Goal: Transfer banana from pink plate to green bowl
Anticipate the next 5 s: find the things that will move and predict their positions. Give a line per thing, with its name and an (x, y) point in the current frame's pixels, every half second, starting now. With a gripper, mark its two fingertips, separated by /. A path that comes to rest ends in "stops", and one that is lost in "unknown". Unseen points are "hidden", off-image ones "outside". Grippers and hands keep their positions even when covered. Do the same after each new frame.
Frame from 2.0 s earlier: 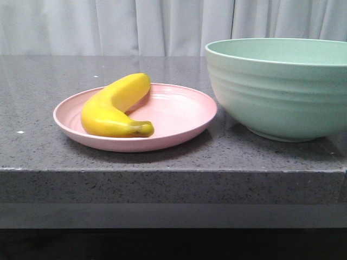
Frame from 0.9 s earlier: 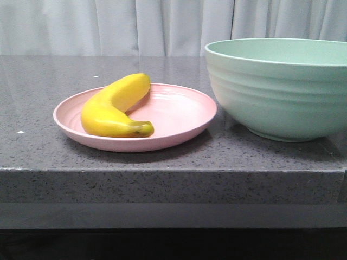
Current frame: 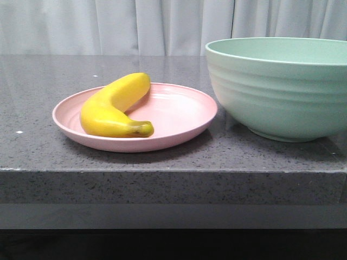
yellow banana: (113, 106) (113, 106) (113, 106) (113, 106) (113, 105) (116, 70) (119, 35) (123, 1) hidden hidden (283, 14)
robot's left gripper: outside outside outside outside (65, 79)/(106, 79) (83, 114)/(109, 114) (98, 99)/(117, 99) outside outside outside outside

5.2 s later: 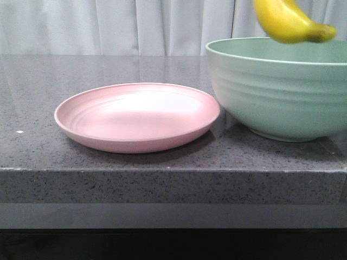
yellow banana: (283, 14) (280, 34) (277, 54) (275, 66) stops

